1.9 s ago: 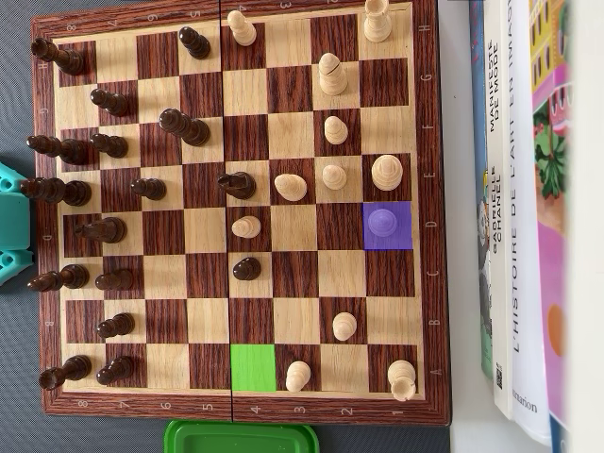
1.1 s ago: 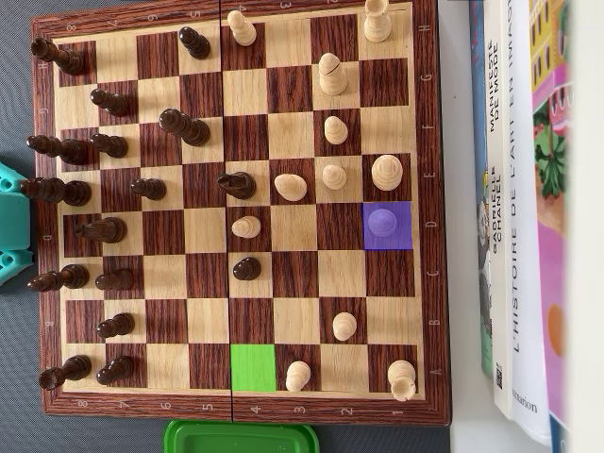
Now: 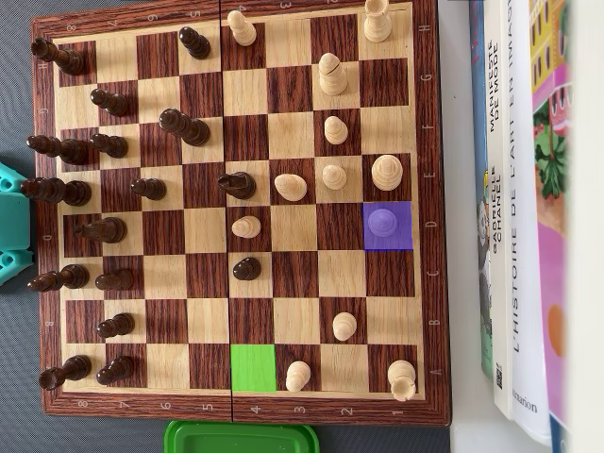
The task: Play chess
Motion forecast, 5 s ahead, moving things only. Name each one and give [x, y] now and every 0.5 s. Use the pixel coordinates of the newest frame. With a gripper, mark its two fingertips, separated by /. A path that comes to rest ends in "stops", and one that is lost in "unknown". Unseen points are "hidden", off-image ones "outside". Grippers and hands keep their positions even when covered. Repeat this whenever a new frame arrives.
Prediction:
gripper: outside outside outside outside outside outside outside [125, 157]/[123, 217] [240, 183]/[240, 222] [306, 189]/[303, 223] [364, 192]/[360, 223]

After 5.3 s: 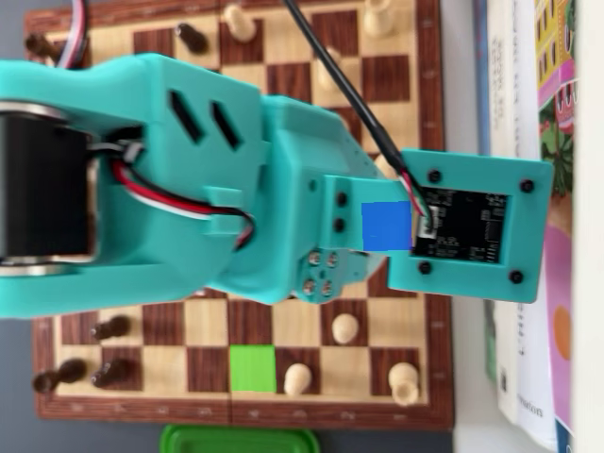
white chess queen: hidden hidden hidden hidden hidden hidden hidden hidden hidden [278, 312] [237, 360]
gripper: [389, 198]/[385, 227] [398, 200]/[394, 227] [402, 205]/[397, 231] [398, 206]/[394, 231] [398, 206]/[394, 231] [397, 206]/[395, 220] [397, 207]/[395, 216] [381, 205]/[379, 215] [340, 245]/[337, 256] [283, 302]/[279, 312] [239, 371]/[235, 381]

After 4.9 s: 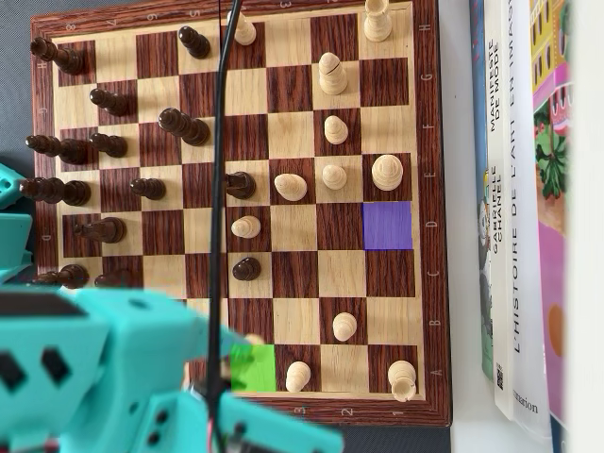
white chess queen: [242, 357] [216, 371] [229, 381] [241, 383] [244, 382] [245, 379] [246, 377] stops
gripper: [246, 356]/[242, 365] [223, 370]/[219, 379] [243, 376]/[239, 385] [254, 382]/[250, 390] [255, 379]/[252, 388] [255, 379]/[252, 387] [257, 371]/[253, 379] [257, 371]/[252, 381] [257, 369]/[251, 383] [257, 377]/[248, 395] [236, 410]/[226, 433]

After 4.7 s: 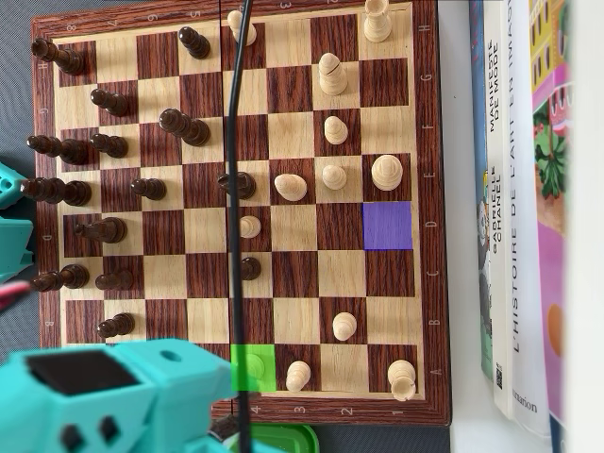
gripper: [255, 387]/[246, 407] [218, 406]/[208, 432] [156, 318]/[150, 347] [192, 259]/[189, 288] [170, 201]/[169, 237] [88, 186]/[88, 228] outside outside outside outside outside

